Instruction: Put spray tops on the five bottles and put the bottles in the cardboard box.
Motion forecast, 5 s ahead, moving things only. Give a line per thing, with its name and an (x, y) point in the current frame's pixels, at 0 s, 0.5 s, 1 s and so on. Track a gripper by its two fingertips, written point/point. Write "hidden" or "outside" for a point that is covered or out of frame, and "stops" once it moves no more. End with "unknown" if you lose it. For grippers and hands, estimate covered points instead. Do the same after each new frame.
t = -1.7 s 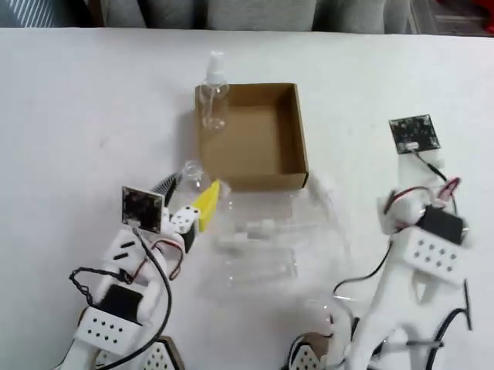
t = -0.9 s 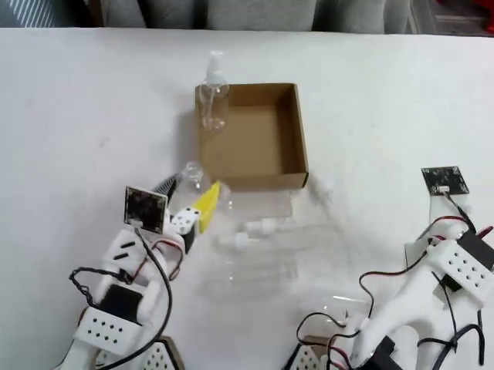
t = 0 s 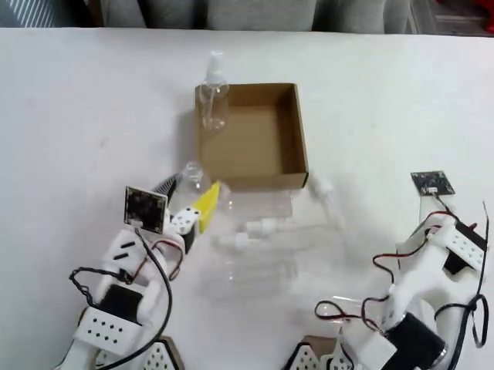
white spray top: hidden hidden hidden hidden hidden hidden hidden hidden (353, 103) (281, 67) (226, 85)
right gripper: (408, 244)/(442, 241) (408, 243)/(440, 240) (410, 243)/(437, 239) (412, 242)/(431, 239) (412, 241)/(427, 236) (413, 236)/(427, 232) (413, 225)/(427, 222) (397, 176)/(415, 177) (340, 99)/(366, 100) (265, 52)/(296, 54) (208, 76)/(240, 72)

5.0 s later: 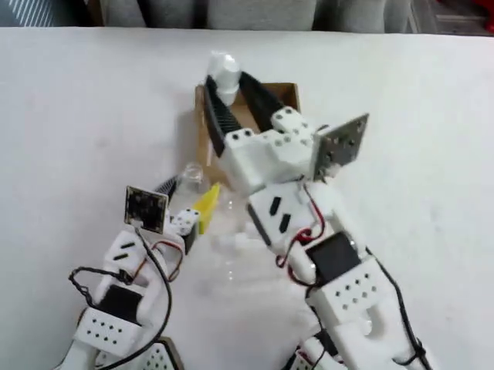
white spray top: (226, 85) (207, 105) (197, 129) (193, 153) (193, 155) (194, 157) (194, 159) (194, 162) stops
right gripper: (208, 76)/(240, 72) (190, 96)/(218, 91) (182, 124)/(207, 117) (177, 148)/(201, 140) (178, 151)/(201, 143) (179, 154)/(202, 145) (180, 156)/(203, 148) (180, 159)/(202, 151) (181, 165)/(208, 153) (191, 165)/(222, 149) (209, 155)/(232, 143)

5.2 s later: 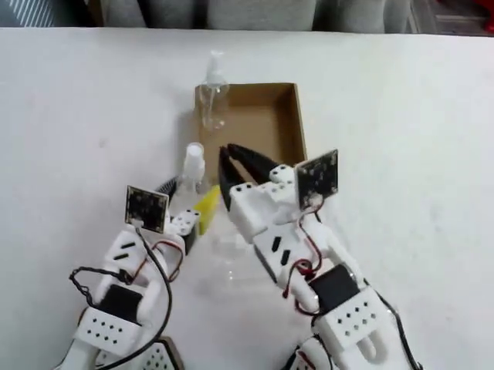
clear plastic bottle: (192, 193) (192, 193) (192, 193) (187, 177) (182, 141) (179, 92) (207, 91) (216, 116) (217, 122) (215, 118) (212, 120)
white spray top: (194, 163) (192, 165) (194, 163) (184, 153) (171, 131) (164, 78) (201, 59) (216, 88) (217, 96) (214, 91) (210, 93)
left gripper: (179, 177)/(219, 184) (179, 177)/(219, 184) (179, 177)/(219, 184) (171, 160)/(215, 166) (157, 129)/(209, 132) (148, 81)/(208, 82) (191, 72)/(235, 78) (201, 98)/(242, 101) (204, 105)/(243, 107) (200, 101)/(239, 103) (197, 104)/(235, 106)
right gripper: (222, 147)/(229, 144) (205, 150)/(212, 149) (228, 140)/(235, 138) (299, 159)/(307, 156) (344, 193)/(353, 192) (363, 219)/(371, 219) (363, 226)/(372, 226) stops

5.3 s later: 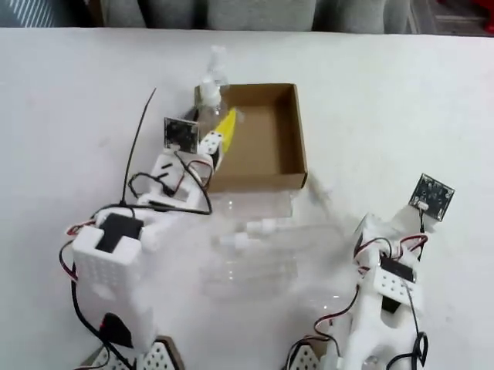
left gripper: (198, 107)/(235, 108) (198, 110)/(252, 121) (198, 107)/(252, 121) (195, 109)/(250, 125) (185, 133)/(242, 148) (170, 145)/(199, 152) (131, 174)/(140, 175) (111, 198)/(120, 197) (113, 207)/(123, 206) stops
right gripper: (363, 225)/(371, 225) (363, 226)/(371, 226) (363, 226)/(371, 226) (363, 226)/(371, 226) (363, 226)/(371, 226) (363, 226)/(371, 226) (363, 226)/(371, 226) (348, 221)/(356, 218) (323, 213)/(331, 206) (297, 233)/(304, 217) (271, 260)/(275, 235)

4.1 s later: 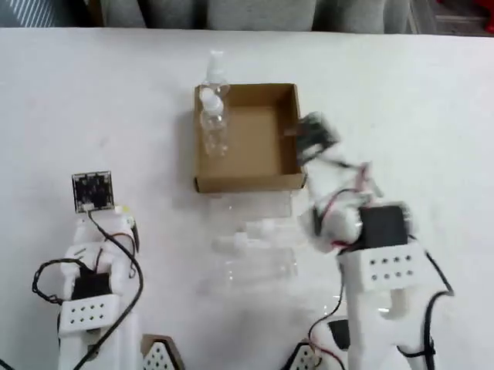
clear plastic bottle: (254, 268) hidden hidden hidden hidden (177, 224) (173, 224) (169, 223) stops
left gripper: (113, 209)/(123, 208) (113, 209)/(123, 208) (113, 209)/(123, 208) (109, 209)/(119, 208) (89, 209)/(99, 207) (69, 209)/(78, 207) (73, 209)/(84, 206) (84, 209)/(96, 206) (96, 209)/(109, 205) (114, 207)/(128, 203) (133, 204)/(147, 200)
right gripper: (318, 211)/(326, 203) (292, 238)/(298, 221) (266, 265)/(269, 238) (239, 282)/(242, 248) (205, 256)/(218, 230) (170, 229)/(195, 213) (185, 207)/(213, 192) (212, 185)/(242, 170) (241, 171)/(270, 156) (277, 183)/(298, 175) (313, 196)/(326, 193)

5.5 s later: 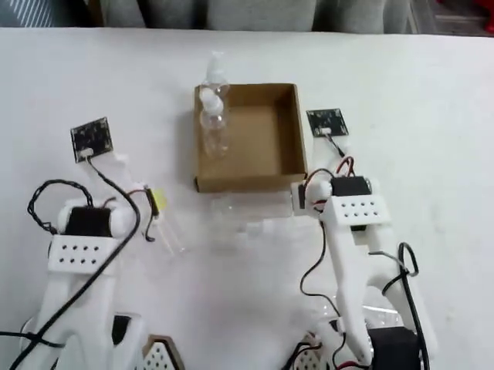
clear plastic bottle: (165, 222) (165, 222) (165, 222) (165, 222) (165, 222) (163, 226) (162, 227) (161, 227) (161, 227) (157, 226) (135, 223)
left gripper: (139, 201)/(158, 193) (139, 201)/(159, 191) (141, 208)/(164, 197) (135, 221)/(178, 206) (136, 224)/(177, 209) (134, 224)/(173, 206) (137, 228)/(174, 212) (137, 228)/(175, 214) (138, 228)/(177, 215) (136, 223)/(174, 216) (119, 217)/(155, 214)
right gripper: (313, 196)/(326, 193) (313, 196)/(326, 193) (313, 196)/(326, 193) (313, 196)/(326, 193) (313, 196)/(326, 193) (313, 196)/(326, 193) (313, 196)/(326, 193) (313, 196)/(326, 193) (313, 196)/(326, 193) (311, 200)/(324, 197) (288, 220)/(298, 213)

